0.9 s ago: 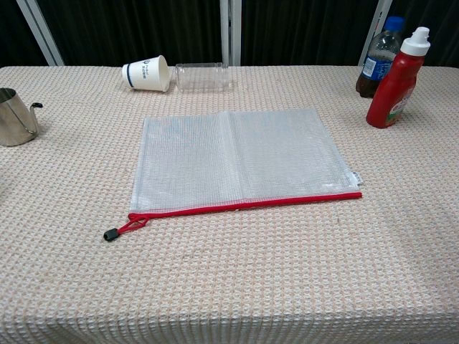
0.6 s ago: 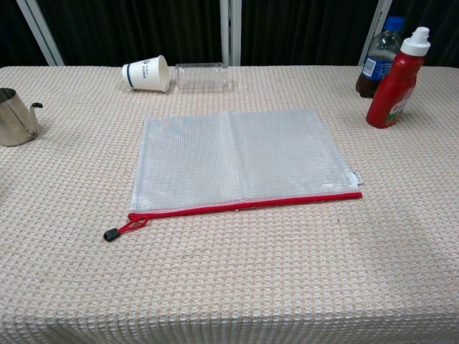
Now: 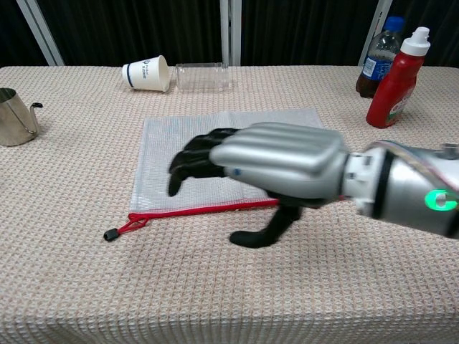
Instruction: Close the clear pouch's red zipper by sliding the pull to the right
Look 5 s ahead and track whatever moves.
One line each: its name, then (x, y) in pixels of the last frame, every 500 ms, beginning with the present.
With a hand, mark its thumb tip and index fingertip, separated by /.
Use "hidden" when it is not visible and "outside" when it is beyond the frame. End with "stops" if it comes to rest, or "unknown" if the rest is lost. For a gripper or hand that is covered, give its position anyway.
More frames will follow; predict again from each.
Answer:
clear mesh pouch with red zipper: (238, 161) (238, 161) (238, 161) (238, 161) (238, 161) (237, 156) (235, 145) stops
left robot hand: outside outside outside outside outside (1, 178)/(33, 111) (98, 179)/(108, 124) (129, 172)/(146, 130) (140, 171)/(151, 146) (145, 165)/(148, 157) (140, 156)/(144, 144)
right robot hand: (232, 237)/(171, 193) (137, 234)/(109, 219) (132, 234)/(115, 226) (125, 230)/(120, 229) (117, 219)/(112, 219) (108, 174)/(102, 176) (93, 133)/(86, 135) (88, 128)/(81, 130) (90, 126)/(83, 126) (97, 129)/(90, 128) (141, 148)/(133, 145)

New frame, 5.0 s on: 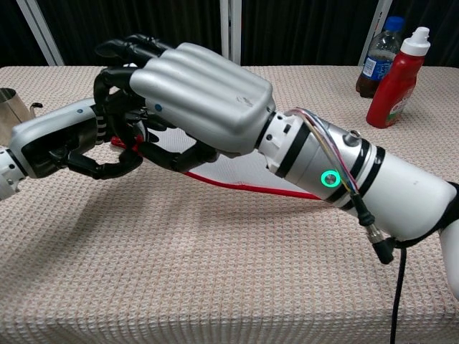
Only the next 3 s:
clear mesh pouch with red zipper: (232, 147) (227, 147) (218, 145) (207, 139) (200, 134) (215, 142) (222, 148)
left robot hand: (140, 156)/(144, 144) (131, 146)/(134, 131) (118, 132)/(124, 119) (102, 126)/(107, 114) (90, 133)/(93, 122) (91, 150)/(99, 135) outside
right robot hand: (141, 148)/(133, 145) (178, 155)/(170, 154) (217, 153)/(210, 154) (285, 156)/(278, 156) (360, 165)/(351, 160) (366, 178)/(353, 164) outside

